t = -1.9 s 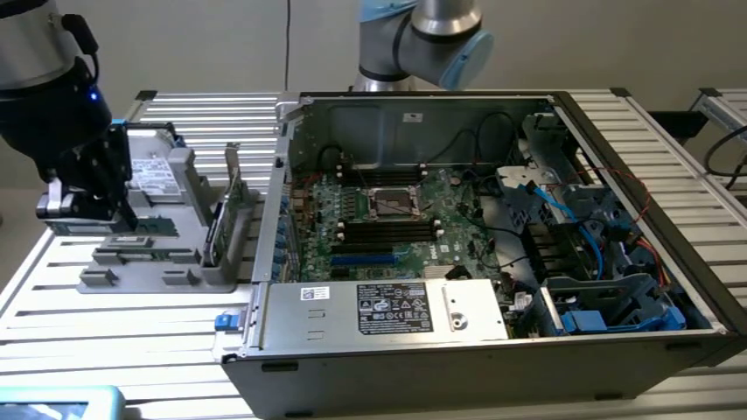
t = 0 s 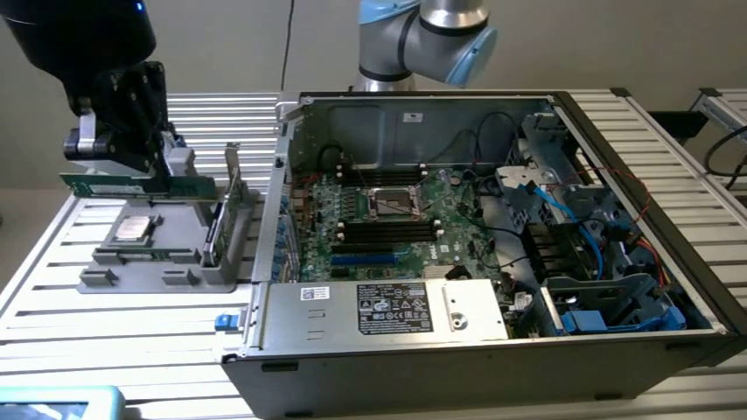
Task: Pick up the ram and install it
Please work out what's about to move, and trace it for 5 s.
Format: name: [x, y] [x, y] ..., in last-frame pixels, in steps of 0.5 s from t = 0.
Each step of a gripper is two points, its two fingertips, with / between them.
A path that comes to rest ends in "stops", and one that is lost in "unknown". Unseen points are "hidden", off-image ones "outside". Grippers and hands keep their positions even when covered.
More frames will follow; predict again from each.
green RAM module: [139, 187] [164, 185] [190, 183] [216, 182] [243, 183] [268, 184] [293, 186] [317, 187] [342, 185] [359, 180] [372, 174]
gripper: [162, 188]/[161, 191] [187, 185]/[186, 188] [211, 184]/[211, 187] [237, 183]/[236, 186] [262, 185]/[261, 187] [287, 186]/[287, 189] [312, 188]/[312, 191] [336, 188]/[336, 191] [359, 188]/[360, 190] [381, 183]/[382, 186] [387, 176]/[388, 178]

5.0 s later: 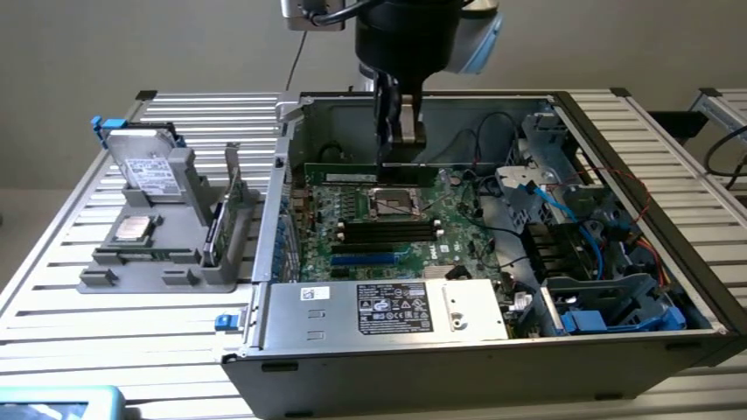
green RAM module: [372, 174] [378, 168] [383, 162] [388, 156] [394, 149] [395, 146] stops
gripper: [387, 176]/[388, 178] [392, 168]/[393, 170] [403, 164]/[404, 166] [411, 158]/[411, 160] [410, 150]/[410, 152] [407, 141]/[408, 143] [404, 133]/[405, 135] [403, 132]/[403, 133] [402, 135]/[403, 137] stops

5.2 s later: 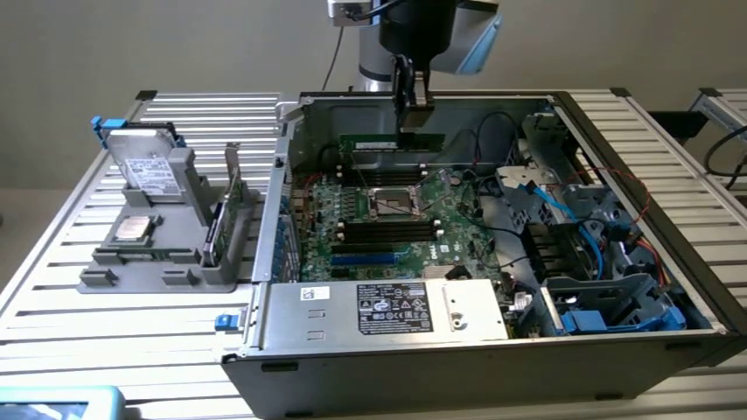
green RAM module: [392, 142] [392, 148] [392, 153] [392, 159] [392, 164] [392, 171] [392, 177] [392, 181] [392, 185] [392, 189] [392, 192]
gripper: [403, 143]/[404, 145] [403, 148]/[403, 150] [403, 153]/[403, 155] [402, 159]/[403, 161] [403, 165]/[403, 167] [403, 172]/[403, 174] [403, 178]/[403, 180] [403, 182]/[403, 184] [403, 186]/[403, 188] [402, 190]/[403, 192] [403, 193]/[403, 195]

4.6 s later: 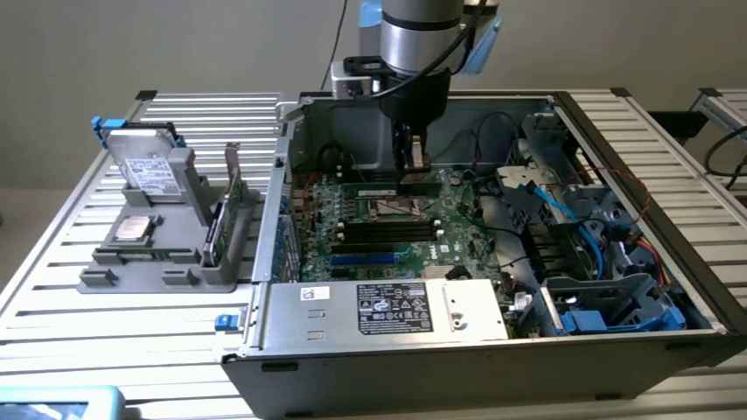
green RAM module: [392, 190] [392, 193] [392, 195] [392, 198] [392, 201] [392, 205] [392, 208] [392, 211] [392, 213] stops
gripper: [402, 191]/[403, 193] [403, 194]/[403, 196] [403, 197]/[403, 199] [403, 200]/[404, 202] [403, 202]/[404, 204] [403, 206]/[403, 207] [403, 209]/[403, 210] [402, 211]/[403, 213] [402, 214]/[402, 216] stops

